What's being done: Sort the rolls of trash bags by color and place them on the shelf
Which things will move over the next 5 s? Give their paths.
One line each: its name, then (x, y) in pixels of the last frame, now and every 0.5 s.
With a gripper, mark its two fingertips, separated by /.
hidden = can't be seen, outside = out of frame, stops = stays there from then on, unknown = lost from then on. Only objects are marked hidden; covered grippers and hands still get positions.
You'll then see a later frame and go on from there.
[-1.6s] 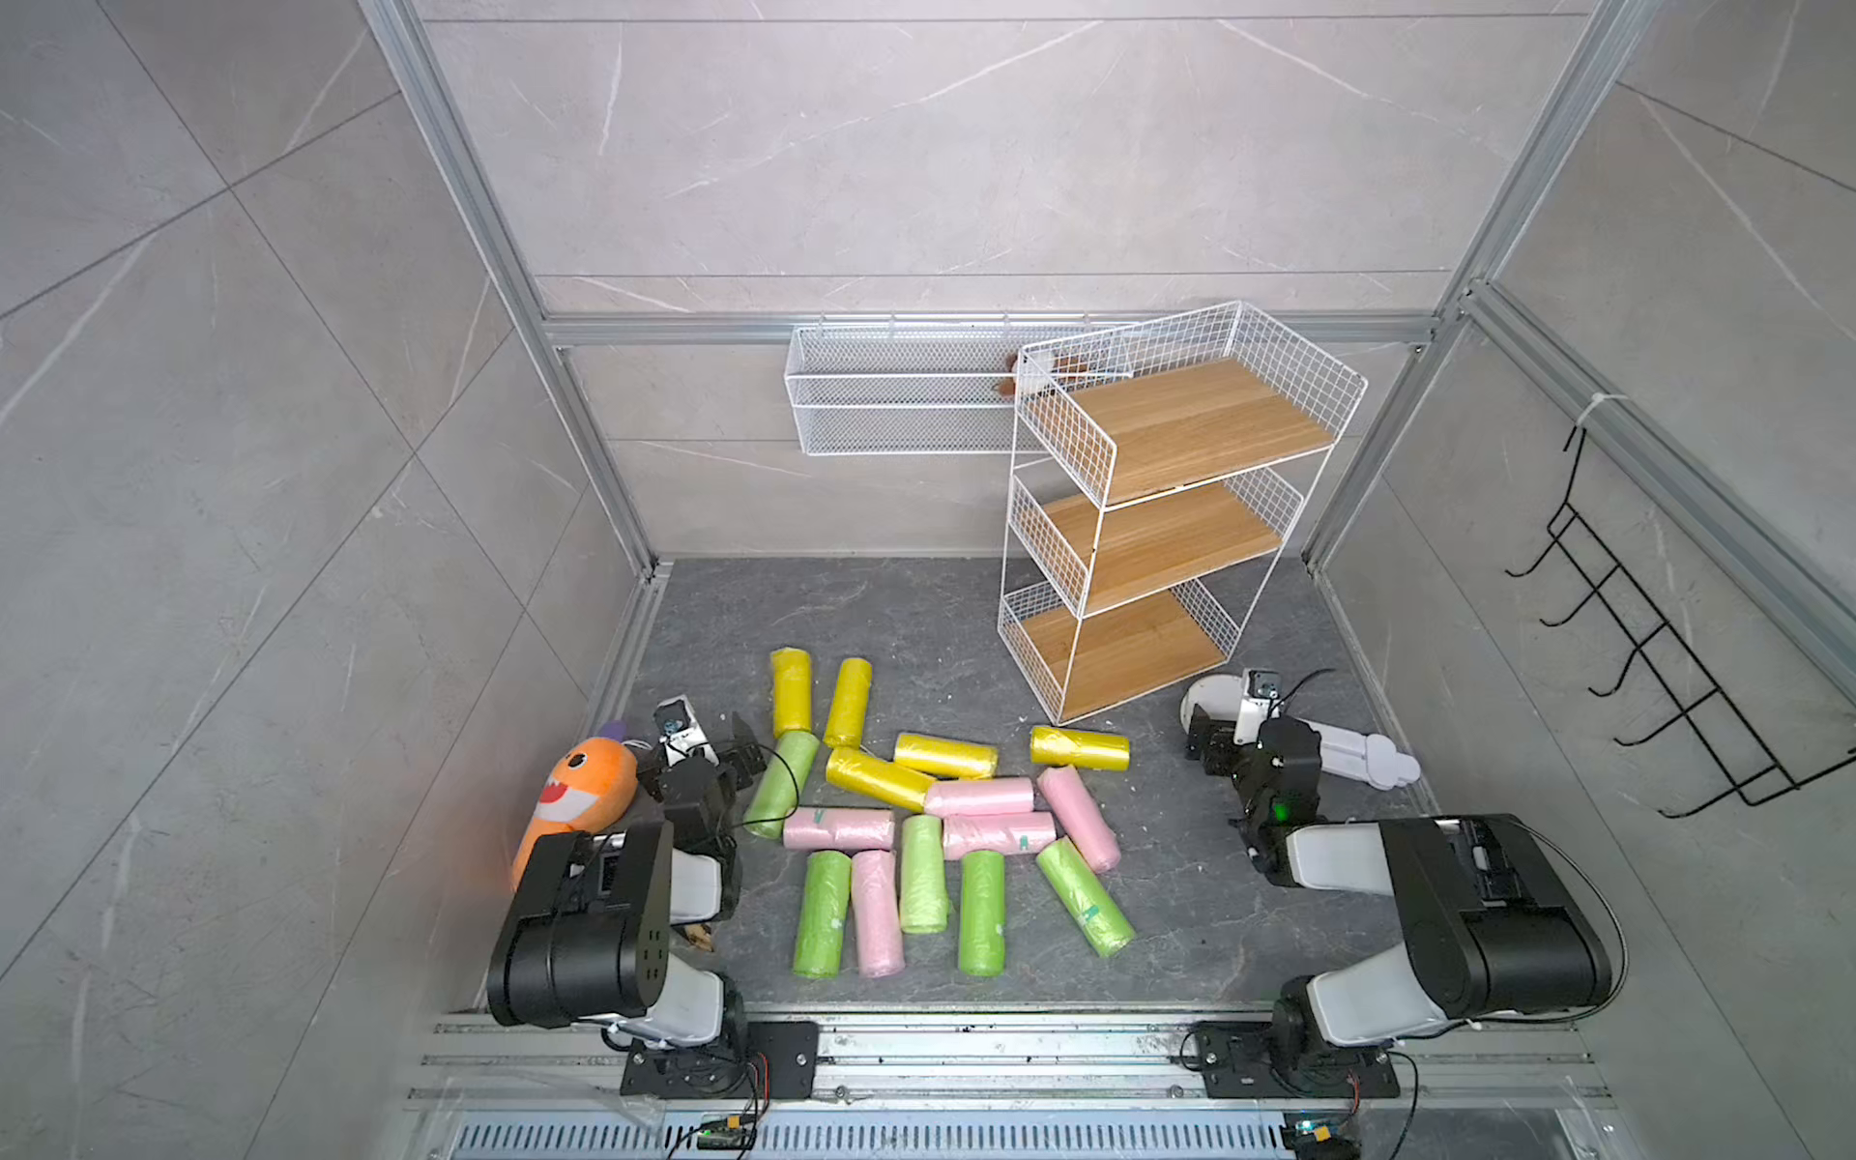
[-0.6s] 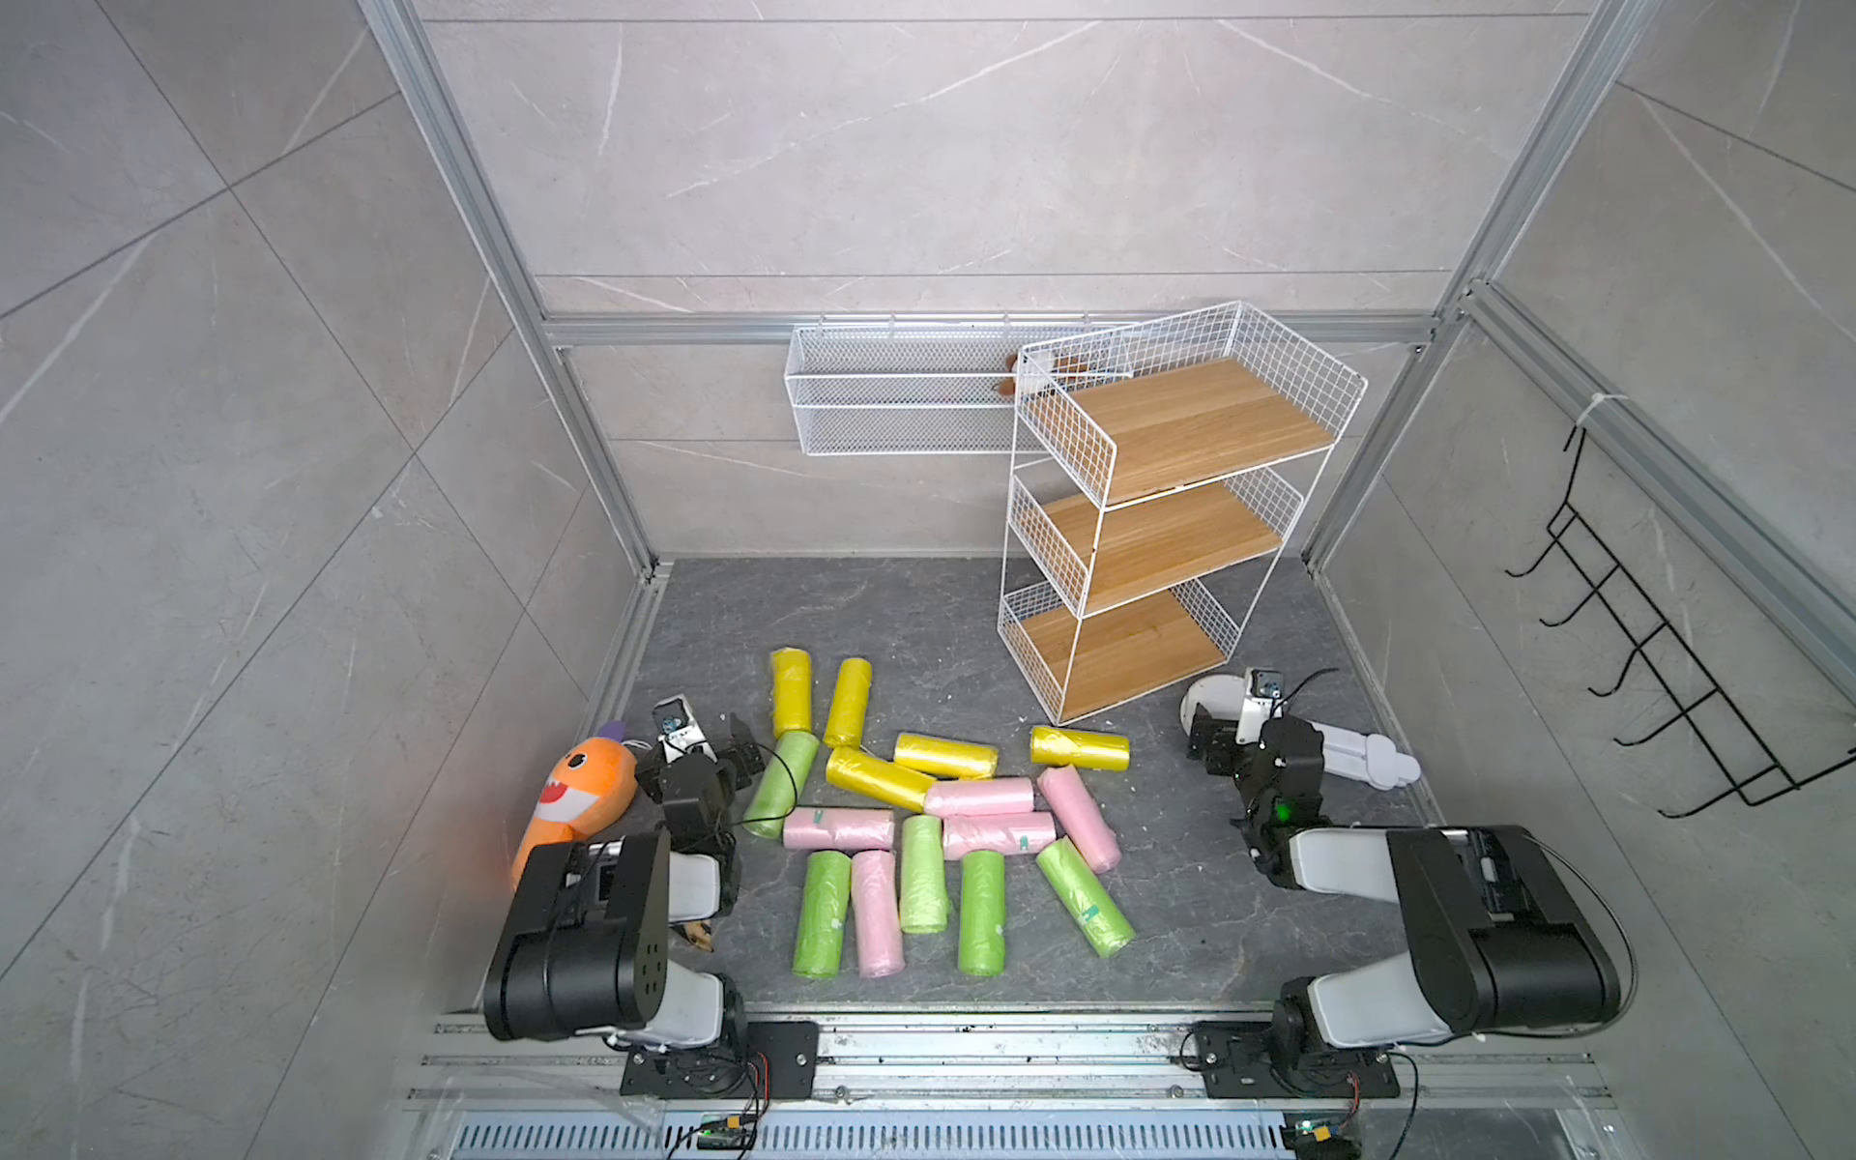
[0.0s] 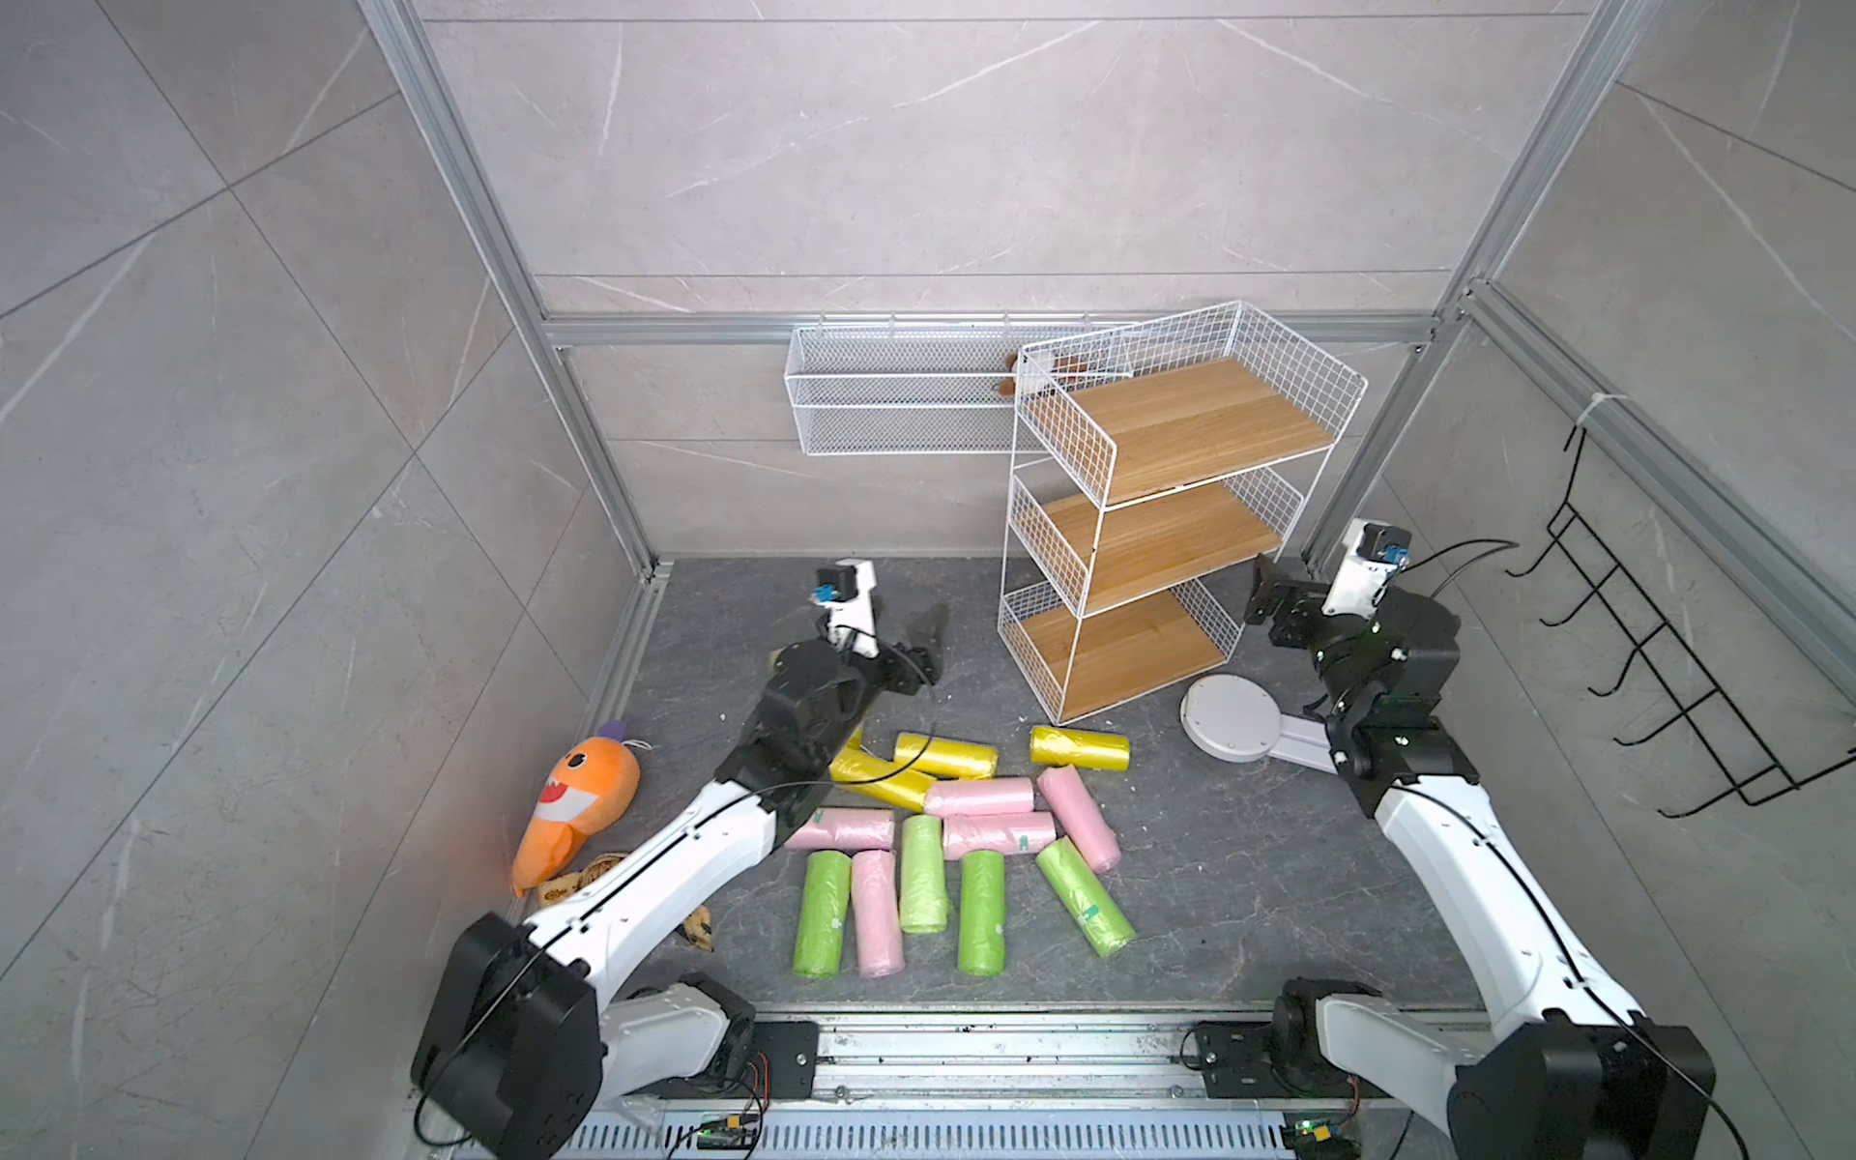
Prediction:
white wire shelf with wooden tiers: (1166, 505) (1166, 505) (1166, 505) (1163, 505) (1151, 507) (1117, 513) stops
green trash bag roll: (983, 911) (983, 911) (983, 911) (983, 911) (983, 911) (983, 911) (983, 911) (983, 911) (983, 911) (985, 889) (989, 777)
robot's left gripper: (883, 597)/(945, 606) (1032, 557)/(1102, 591) (1024, 554)/(1096, 583) (1019, 554)/(1092, 581) (981, 554)/(1052, 573) (924, 555)/(997, 566) (918, 643)/(983, 644) (979, 847)/(1037, 855) (964, 874)/(1025, 884) (980, 865)/(1009, 870) (956, 693)/(981, 686)
robot's right gripper: (1259, 559)/(1342, 568) (1318, 543)/(1392, 562) (1307, 499)/(1358, 504) (1284, 498)/(1308, 499) (1276, 514)/(1290, 514) (1233, 539)/(1253, 539) (1254, 603)/(1308, 612) (1122, 750)/(1169, 751) (1108, 775)/(1151, 776) (1110, 780)/(1155, 780) (1087, 722)/(1120, 724)

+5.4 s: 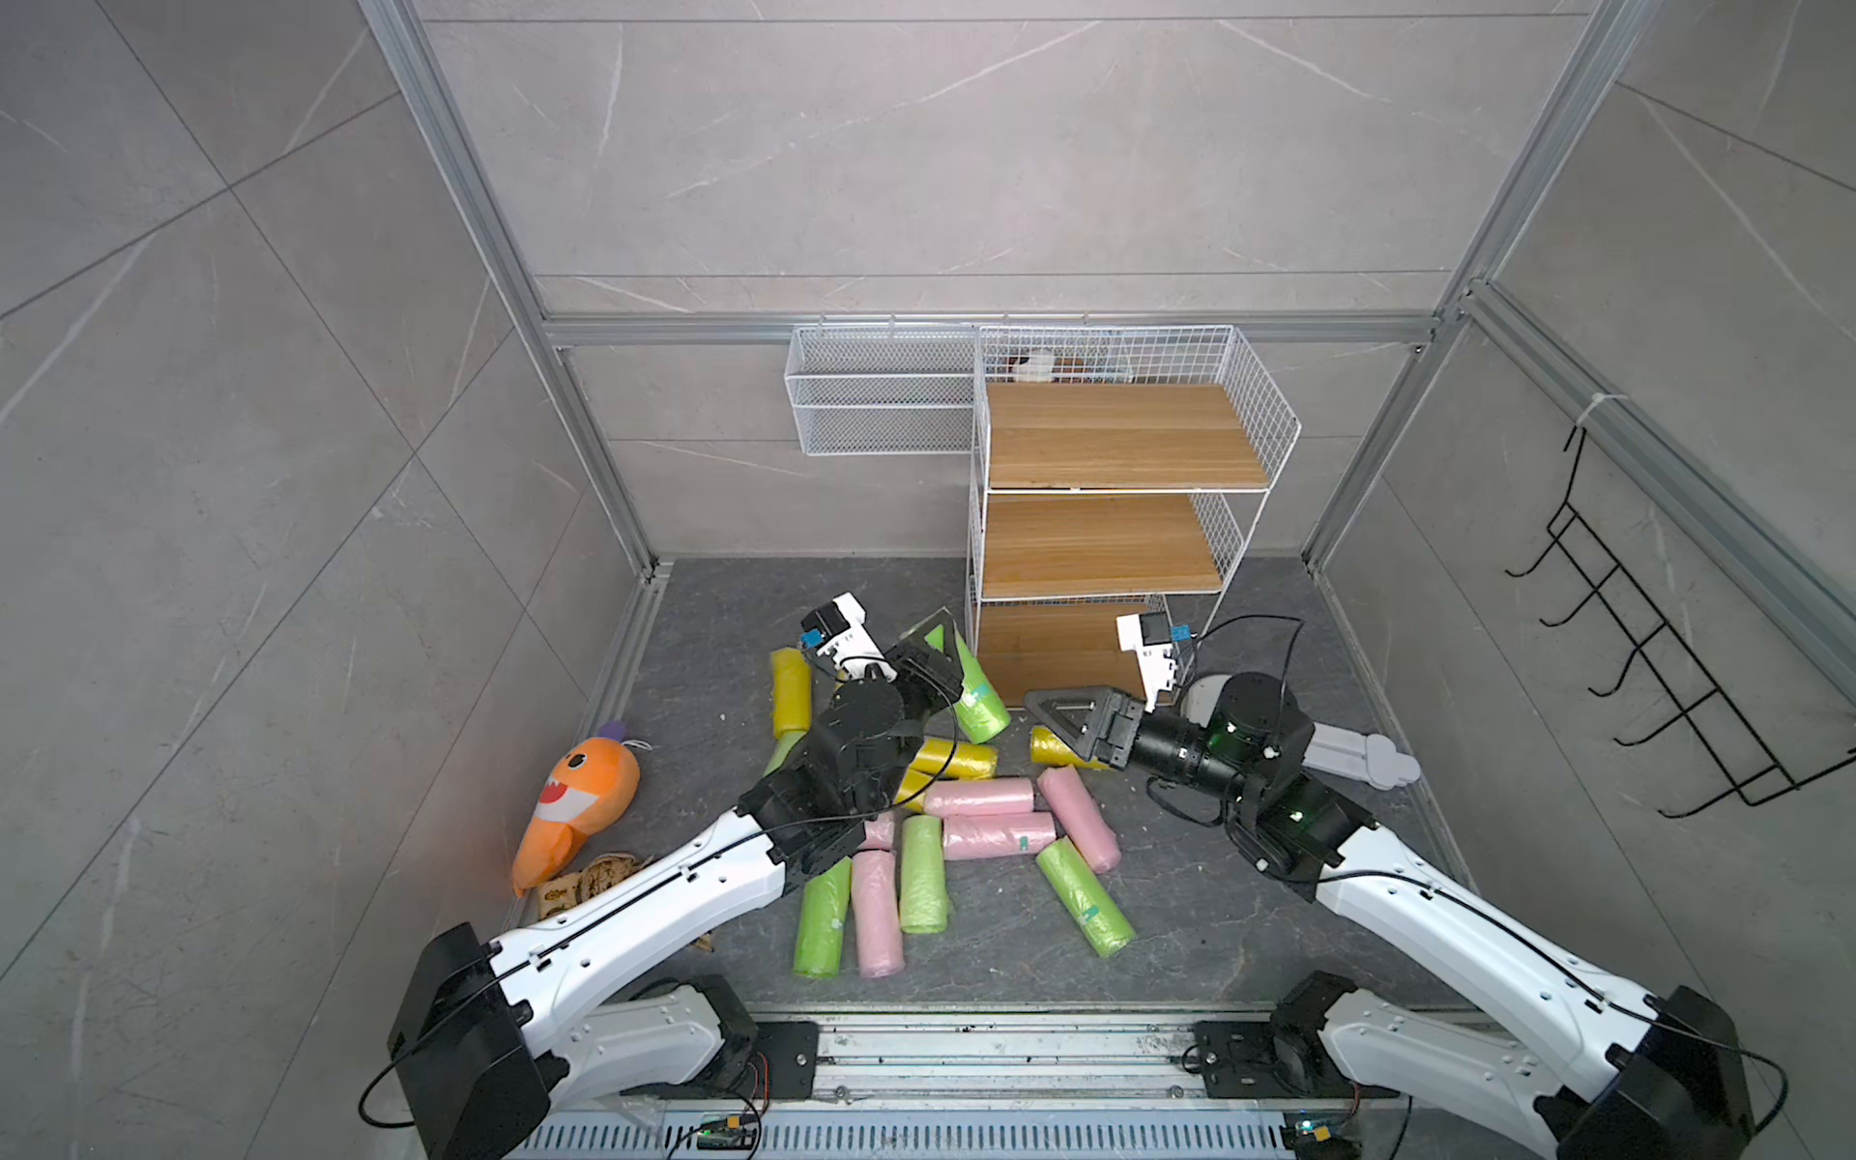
green trash bag roll: (969, 681) (955, 673) (977, 635) (1048, 546) (1119, 458) (1087, 446) (1056, 433) (1024, 420) (1044, 421) stops
robot's left gripper: (930, 629)/(948, 616) (920, 627)/(928, 612) (914, 627)/(916, 611) (894, 646)/(912, 602) (877, 622)/(943, 596) (894, 614)/(971, 602) (900, 623)/(979, 616) (894, 622)/(973, 615) (895, 627)/(974, 621) (907, 657)/(984, 657) (910, 695)/(984, 700)
robot's right gripper: (1026, 697)/(1043, 700) (975, 680)/(995, 684) (956, 686)/(967, 685) (999, 660)/(1012, 657) (1119, 495)/(1152, 489) (1099, 445)/(1135, 440) (1047, 411)/(1086, 409) (999, 424)/(1062, 419) (1013, 444)/(1073, 436) (1077, 481)/(1144, 465) (1095, 689)/(1153, 660)

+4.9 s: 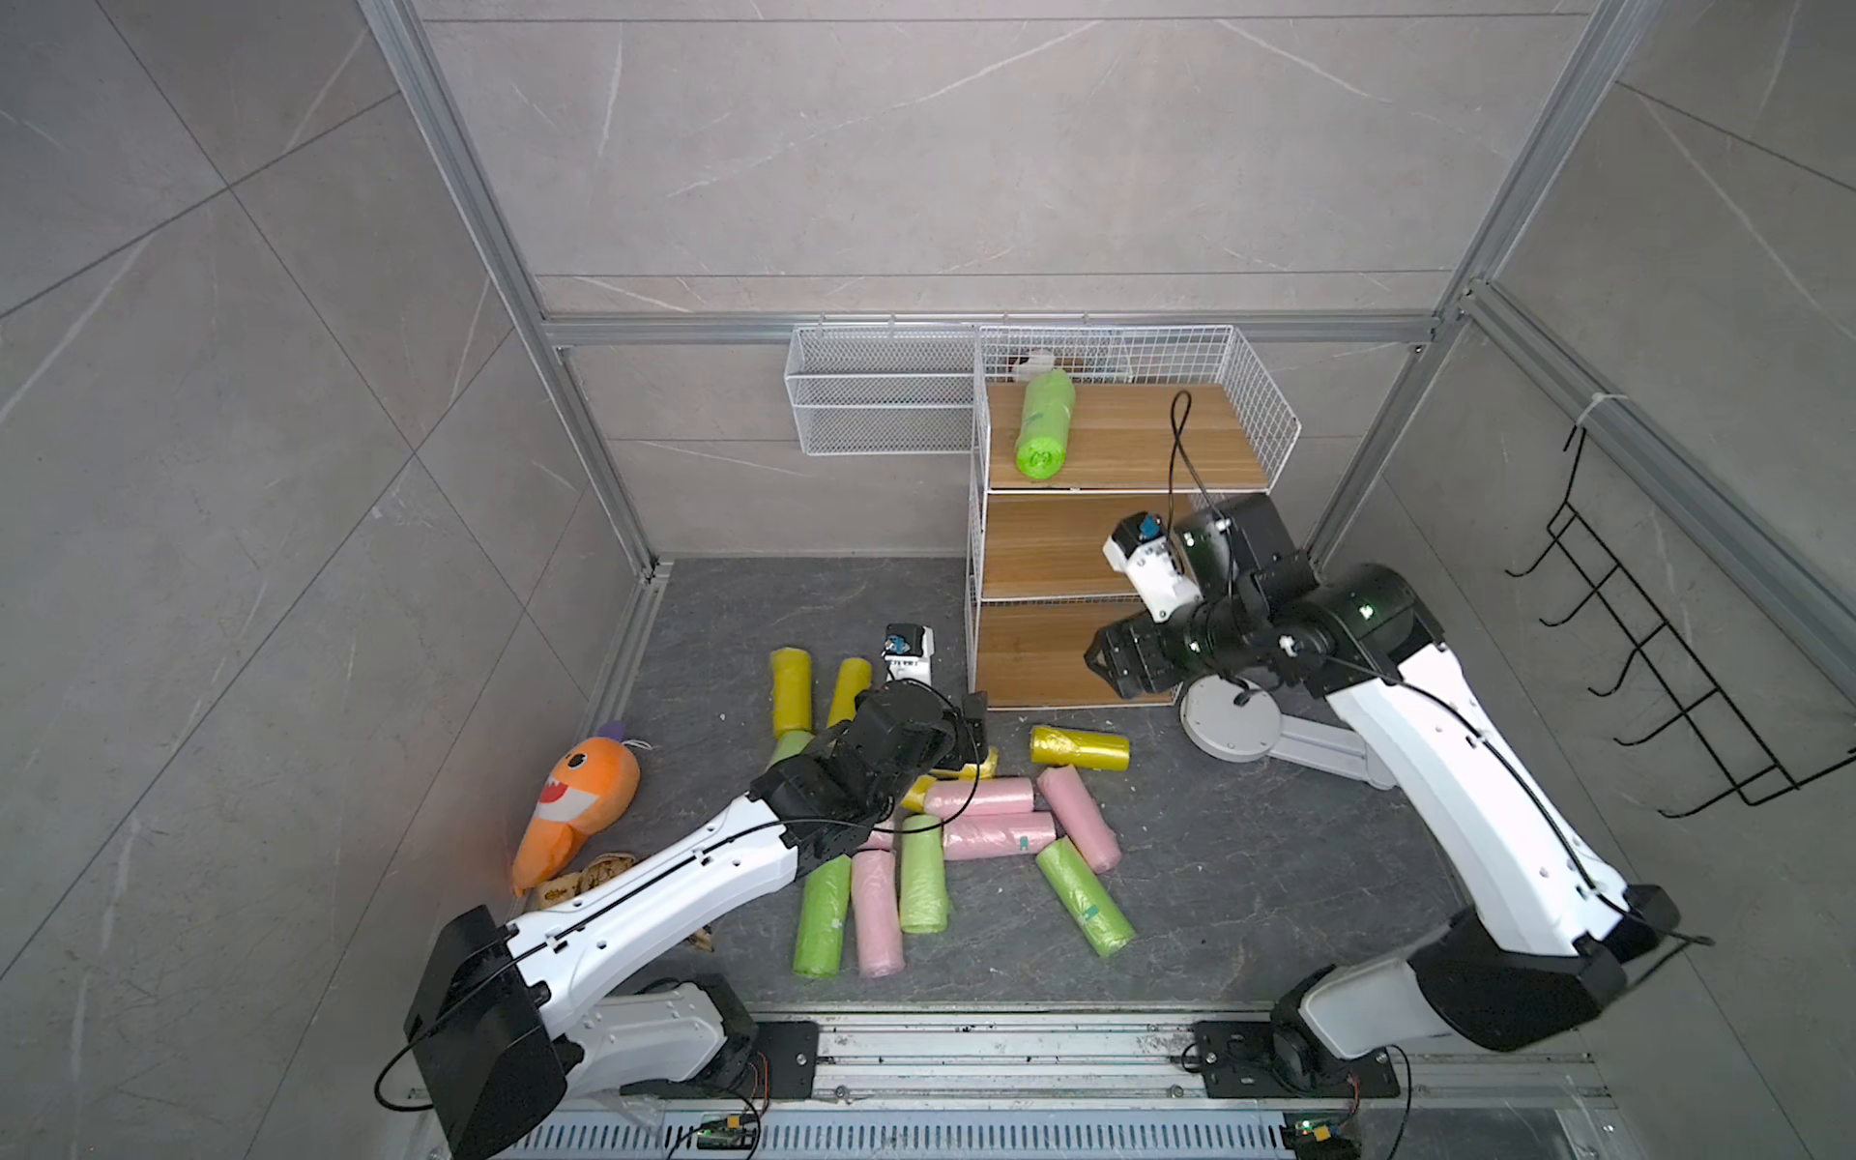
green trash bag roll: (1085, 896) (1085, 896) (1085, 896) (1090, 896) (1090, 899) (1070, 877) (1022, 798) (982, 710) (977, 687) (991, 660) (1091, 568)
robot's left gripper: (910, 694)/(984, 699) (943, 752)/(1001, 769) (1018, 863)/(1074, 873) (1029, 867)/(1088, 865) (1048, 861)/(1094, 854) (1038, 854)/(1059, 849) (987, 751)/(1002, 744) (933, 678)/(943, 669) (930, 659)/(935, 649) (929, 658)/(933, 643) (907, 645)/(936, 607)
robot's right gripper: (1089, 659)/(1149, 629) (1082, 751)/(1136, 723) (1106, 809)/(1160, 792) (1105, 825)/(1159, 810) (1104, 842)/(1156, 830) (1103, 844)/(1155, 832) (1076, 768)/(1119, 760) (1032, 707)/(1058, 707) (1008, 706)/(1026, 706) (1005, 694)/(1014, 695) (1085, 623)/(1105, 620)

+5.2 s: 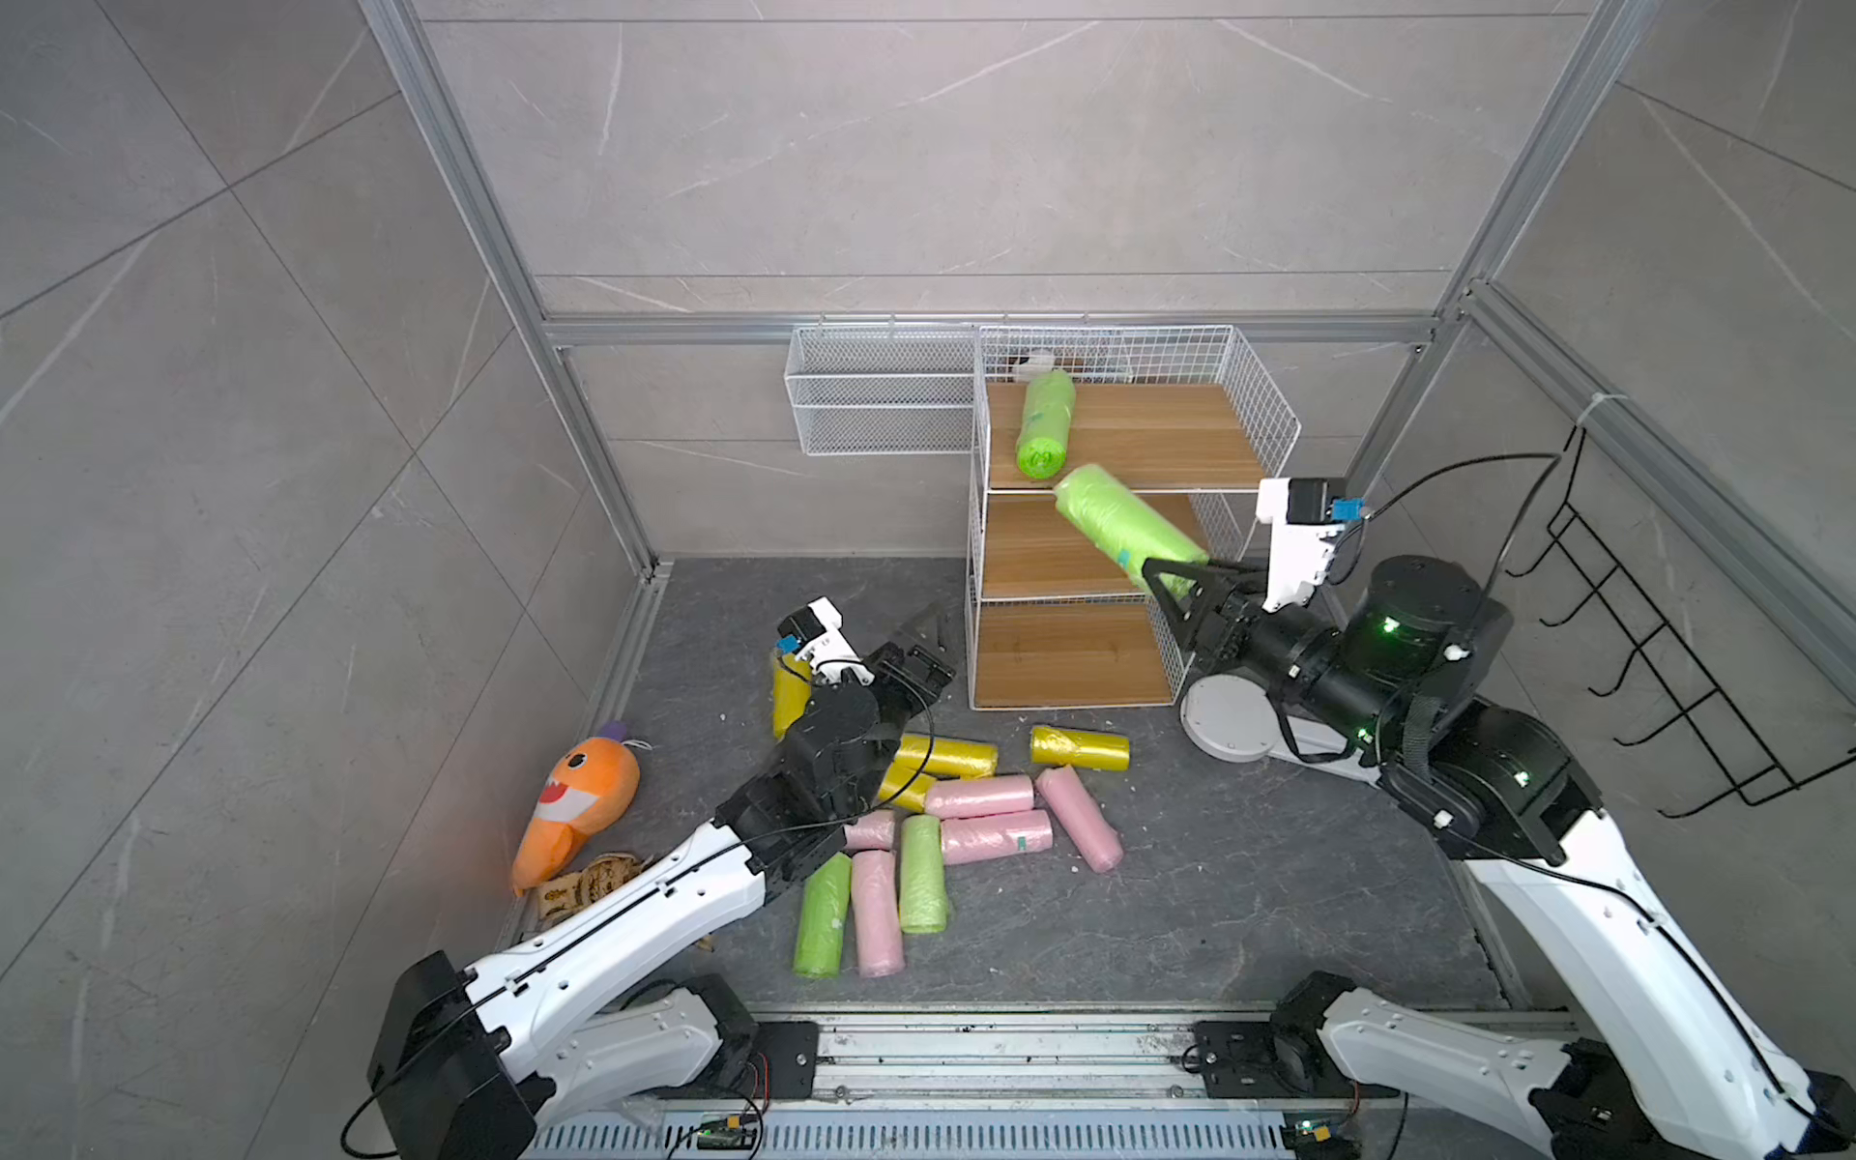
green trash bag roll: (1131, 531) (1154, 473) (1172, 449) (1132, 439) (1093, 429) (1062, 420) (1067, 420) (1082, 420) stops
robot's left gripper: (901, 640)/(941, 607) (921, 624)/(977, 601) (944, 631)/(1004, 616) (948, 632)/(1008, 619) (947, 635)/(1006, 622) (945, 642)/(1004, 629) (938, 648)/(998, 636) (935, 669)/(995, 657) (910, 756)/(970, 753) (901, 837)/(943, 835) (896, 836)/(936, 834)
robot's right gripper: (1146, 565)/(1173, 562) (1153, 497)/(1190, 494) (1167, 472)/(1204, 470) (1146, 459)/(1182, 457) (1107, 441)/(1140, 441) (1048, 440)/(1087, 438) (1045, 460)/(1103, 455) (1072, 471)/(1137, 462) (1107, 627)/(1165, 605) (1095, 729)/(1147, 708) (1087, 729)/(1139, 710)

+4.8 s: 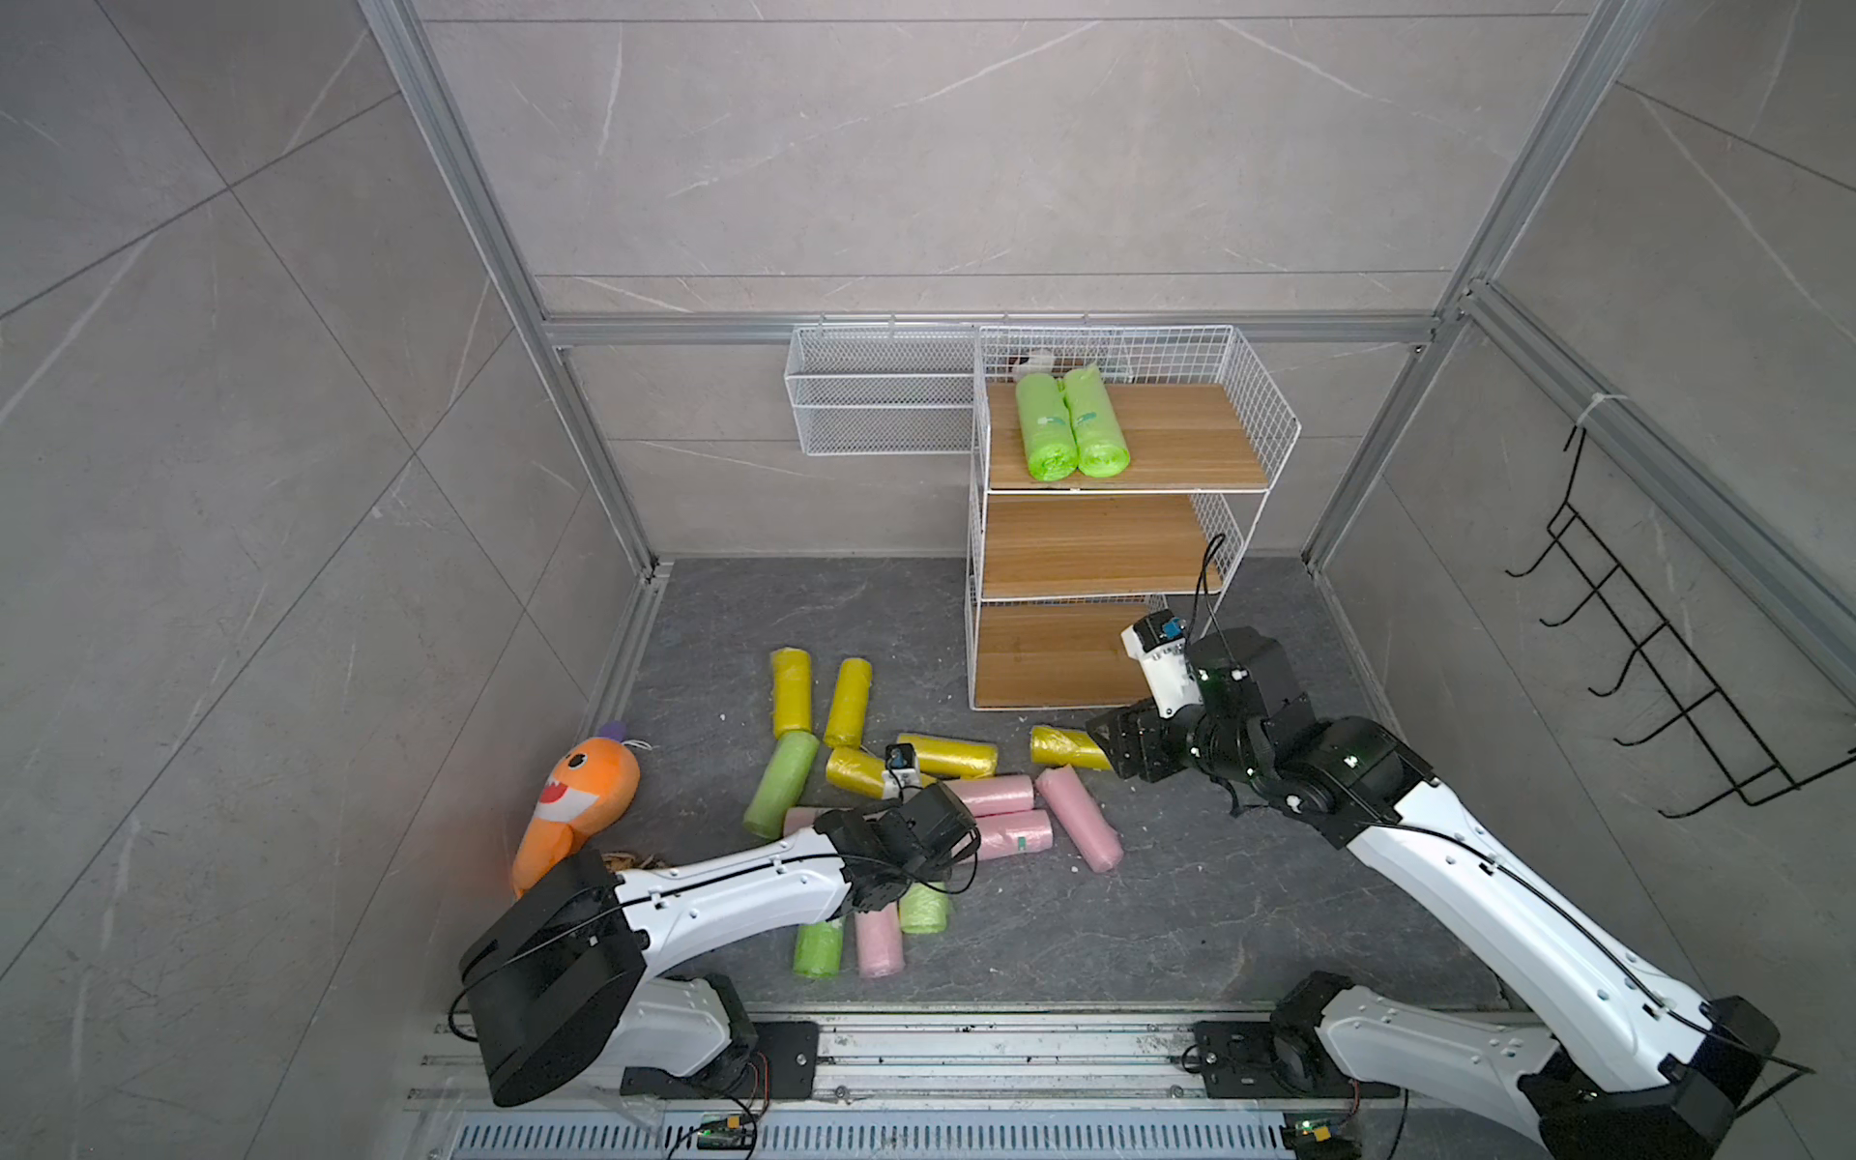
green trash bag roll: (922, 873) (922, 873) (922, 869) (920, 777) (931, 696) (938, 686) (943, 691) (945, 695) (958, 692) (1004, 659) (1085, 557)
robot's left gripper: (897, 839)/(934, 837) (897, 838)/(945, 835) (905, 835)/(936, 832) (894, 741)/(922, 731) (904, 654)/(926, 638) (908, 659)/(920, 641) (915, 666)/(918, 646) (917, 672)/(918, 651) (916, 677)/(916, 646) (894, 688)/(916, 646) (883, 648)/(943, 626)
robot's right gripper: (1089, 727)/(1141, 707) (1086, 737)/(1137, 719) (1083, 744)/(1133, 726) (1060, 722)/(1102, 709) (1014, 704)/(1049, 697) (982, 706)/(1018, 703) (957, 706)/(991, 705) (947, 708)/(972, 708) (961, 702)/(976, 701) (1008, 674)/(1026, 672) (1095, 578)/(1119, 571)

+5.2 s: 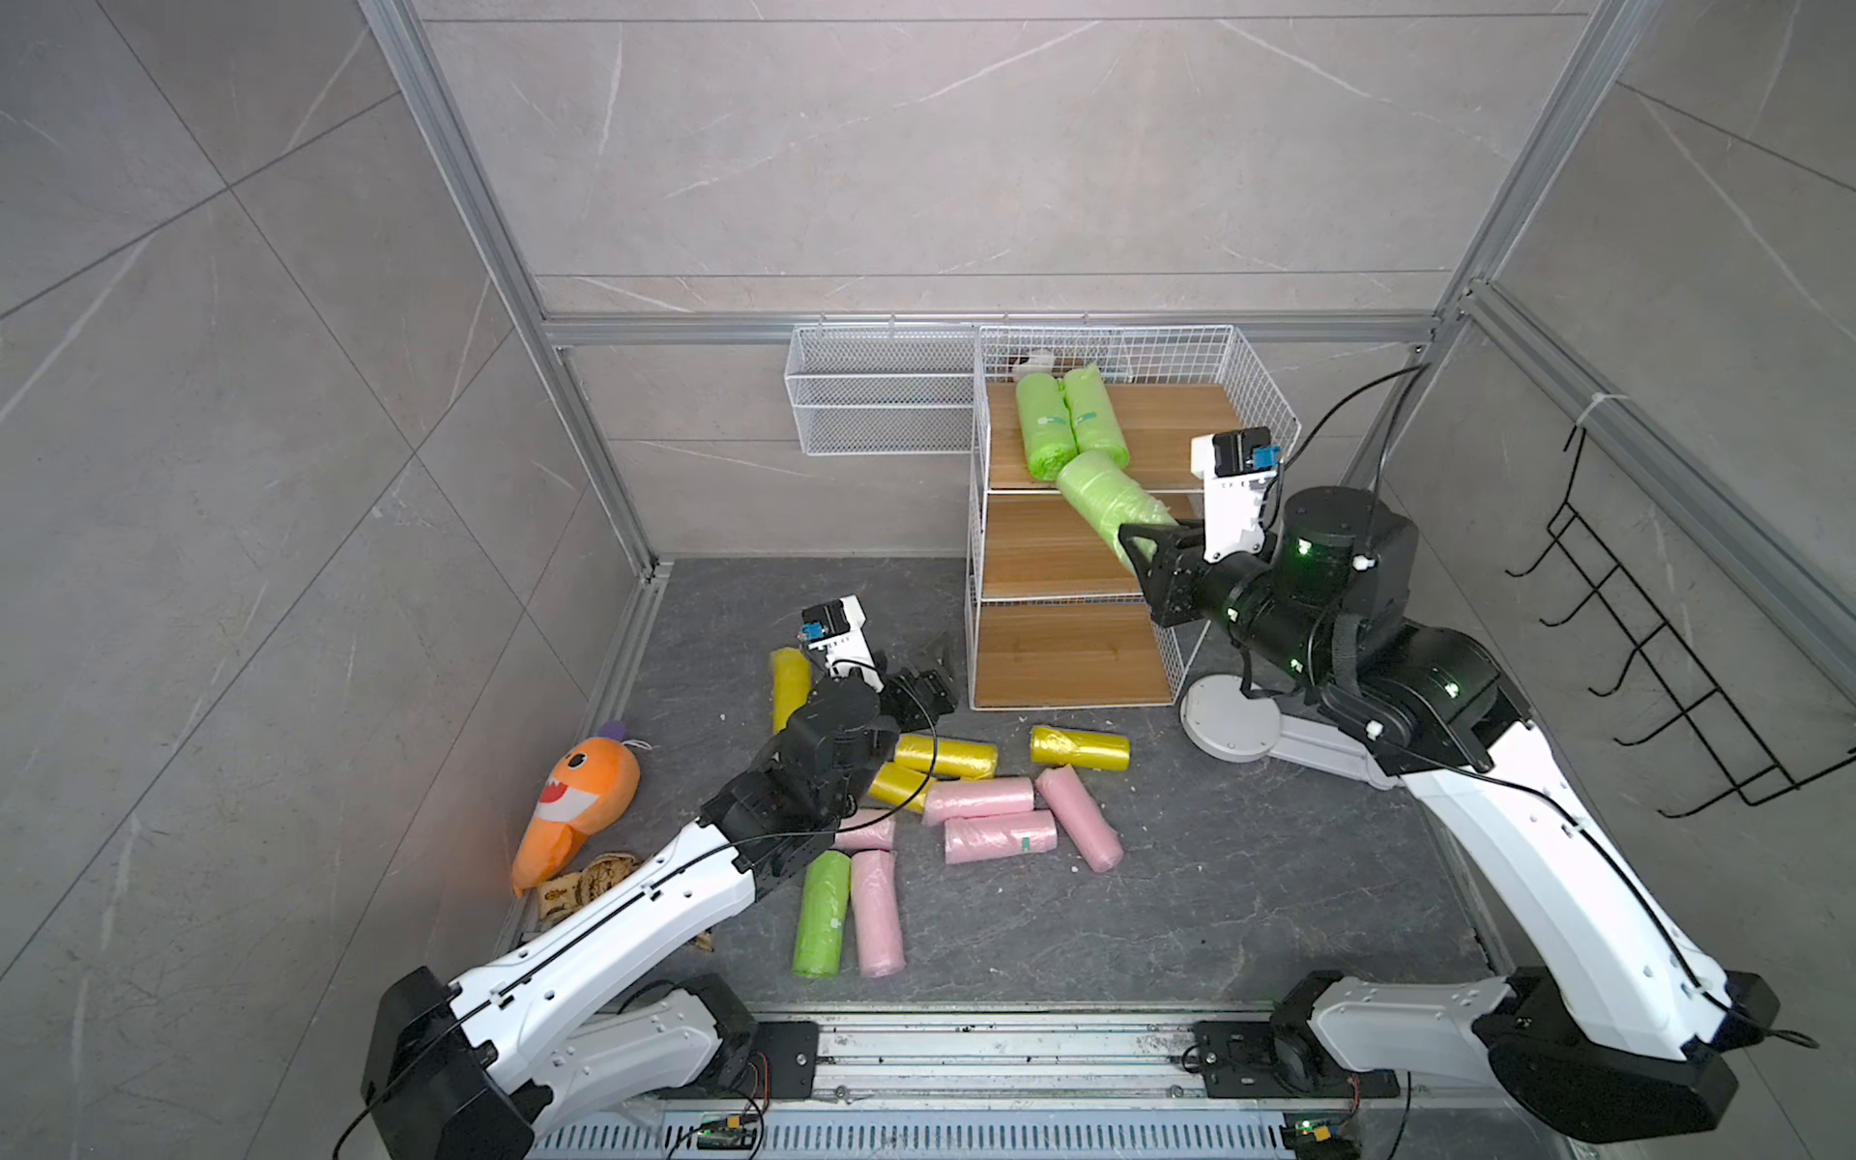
green trash bag roll: (1119, 510) (1136, 485) (1157, 456) (1180, 423) (1151, 426) (1143, 423) (1152, 428) (1170, 429) (1161, 427) (1137, 421) (1122, 423)
robot's left gripper: (885, 653)/(948, 636) (894, 658)/(957, 644) (914, 658)/(977, 646) stops
robot's right gripper: (1123, 531)/(1147, 526) (1129, 511)/(1153, 507) (1198, 445)/(1226, 443) (1176, 434)/(1202, 434) (1140, 436)/(1171, 437) (1124, 433)/(1167, 437) (1131, 439)/(1194, 441) (1176, 455)/(1227, 460) (1157, 438)/(1194, 448) (1131, 431)/(1160, 442) (1118, 429)/(1152, 443)

